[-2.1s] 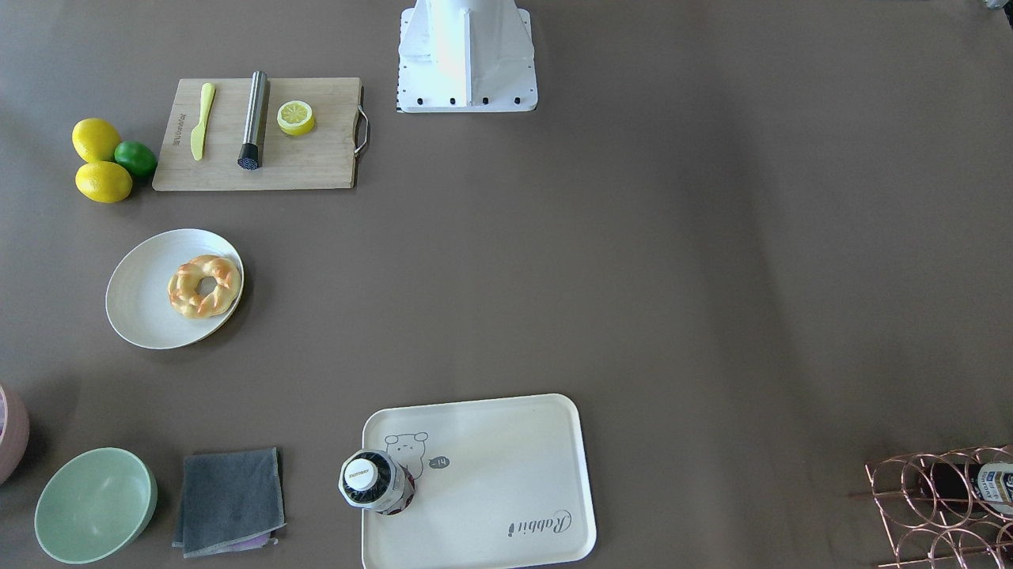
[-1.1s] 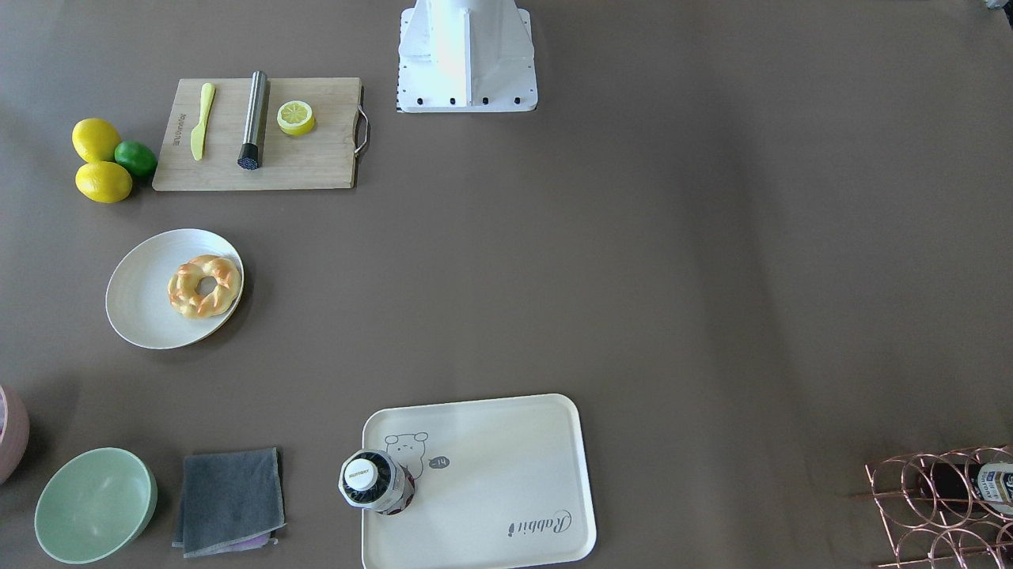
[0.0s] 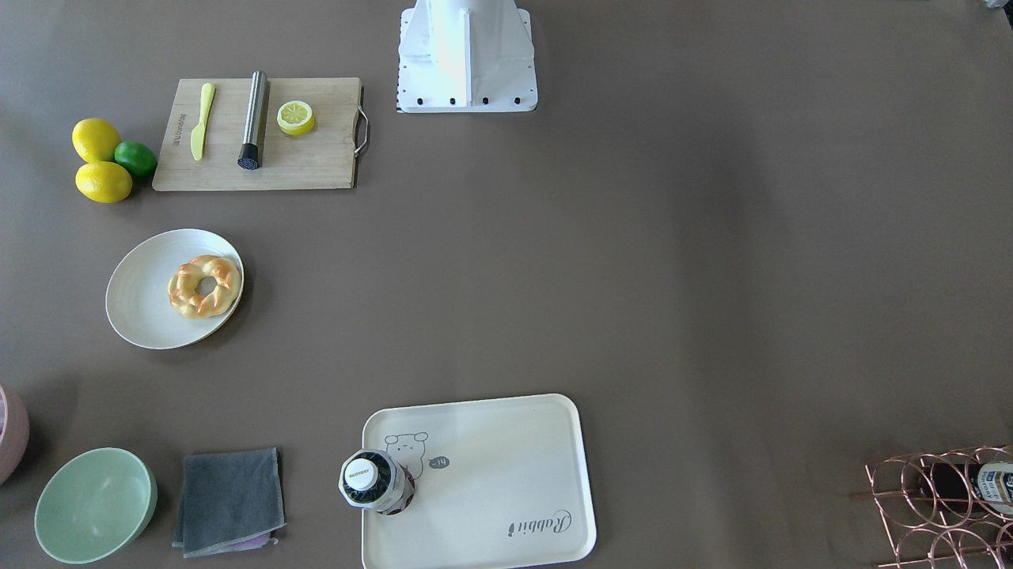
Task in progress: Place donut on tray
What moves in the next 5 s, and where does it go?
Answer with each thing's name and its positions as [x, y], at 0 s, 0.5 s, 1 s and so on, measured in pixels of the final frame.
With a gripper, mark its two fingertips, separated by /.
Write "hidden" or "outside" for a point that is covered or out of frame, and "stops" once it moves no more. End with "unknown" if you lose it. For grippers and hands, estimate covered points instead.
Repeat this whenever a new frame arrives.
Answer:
white round plate: [174, 289] [174, 289] [174, 289] [174, 289] [174, 289] [176, 283] [213, 282] [268, 284] [323, 286] [441, 288] [503, 287]
golden twisted donut: [204, 286] [204, 286] [204, 286] [204, 286] [204, 286] [205, 280] [241, 280] [296, 282] [351, 284] [466, 287] [526, 286]
robot's left gripper: outside outside outside/[990, 273] outside/[967, 271] outside/[966, 269] outside/[966, 266] outside/[965, 264] [1009, 268]/[956, 259] [910, 251]/[865, 245] [803, 244]/[756, 240] [702, 244]/[654, 244]
robot's right gripper: outside outside [103, 309]/[39, 316] [121, 301]/[70, 311] [134, 285]/[96, 292] [130, 288]/[115, 290] [129, 277]/[127, 277] [164, 273]/[162, 274] [257, 289]/[255, 289] [385, 288]/[382, 288] [441, 279]/[439, 280]

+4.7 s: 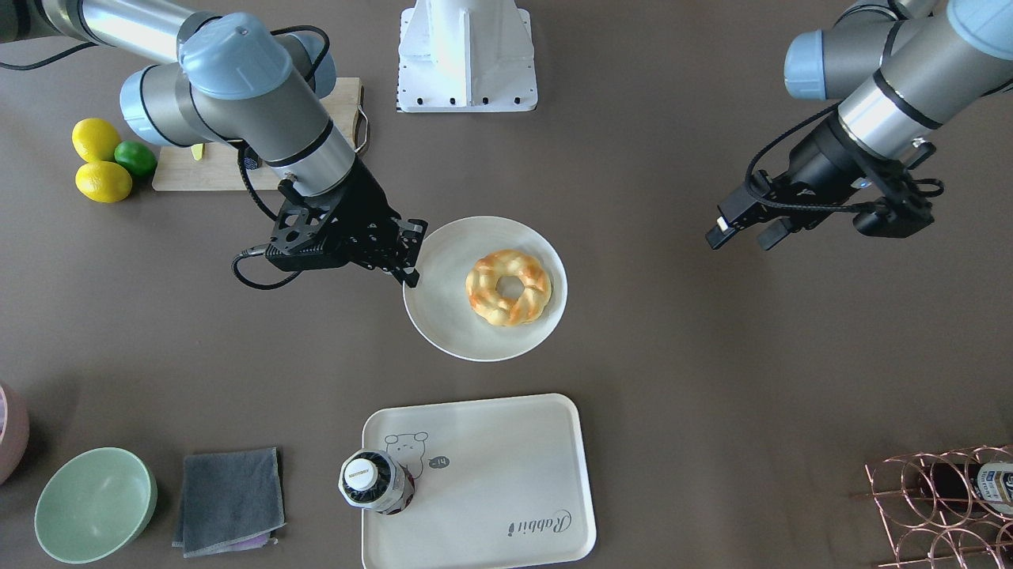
white round plate: [484, 289] [514, 285] [544, 281] [563, 279] [560, 280] [561, 282] [564, 282] [568, 286] [570, 361] [573, 436] [570, 503]
golden twisted donut: [508, 288] [537, 285] [566, 282] [585, 280] [583, 281] [584, 281] [586, 281] [589, 284] [588, 357] [587, 429] [580, 493]
robot's left gripper: [759, 246]/[712, 244] [681, 244]/[634, 244] [651, 246]/[611, 246] [637, 246]/[607, 245] [626, 246]/[616, 246] [622, 245]/[620, 245] [625, 246]/[622, 246] [633, 256]/[631, 256] [625, 319]/[623, 320] [647, 412]/[645, 413] [626, 451]/[624, 453]
robot's right gripper: [414, 283]/[411, 283] [453, 279]/[450, 279] [482, 269]/[479, 269] [490, 266]/[487, 266] [487, 268]/[485, 268] [486, 269]/[483, 269] [501, 260]/[479, 260] [521, 220]/[458, 226] [517, 185]/[449, 195] [505, 167]/[437, 181] [493, 172]/[425, 185]

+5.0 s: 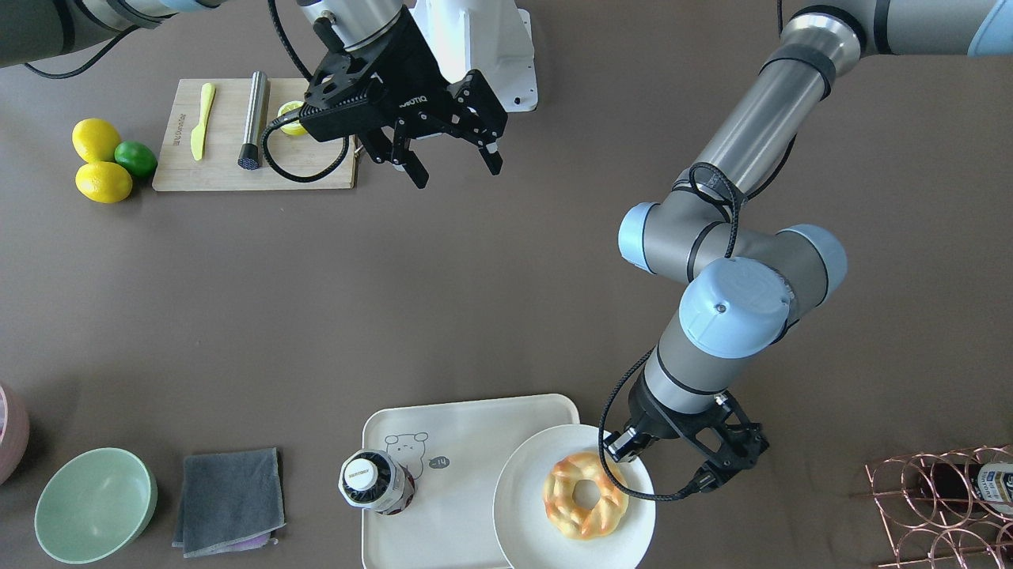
white round plate: [575, 504] [530, 496] [516, 492] stops
golden twisted donut: [586, 495] [530, 478] [512, 469] stops
robot's left gripper: [630, 451]/[628, 452] [582, 442]/[580, 443] [582, 441]/[573, 446] [630, 399]/[581, 420] [765, 311]/[703, 320] [1005, 251]/[928, 251] outside outside outside stops
robot's right gripper: [495, 171]/[427, 184] [469, 190]/[403, 199] [462, 195]/[396, 202] [433, 218]/[365, 221] [308, 263]/[232, 262] [57, 288]/outside outside outside outside outside outside

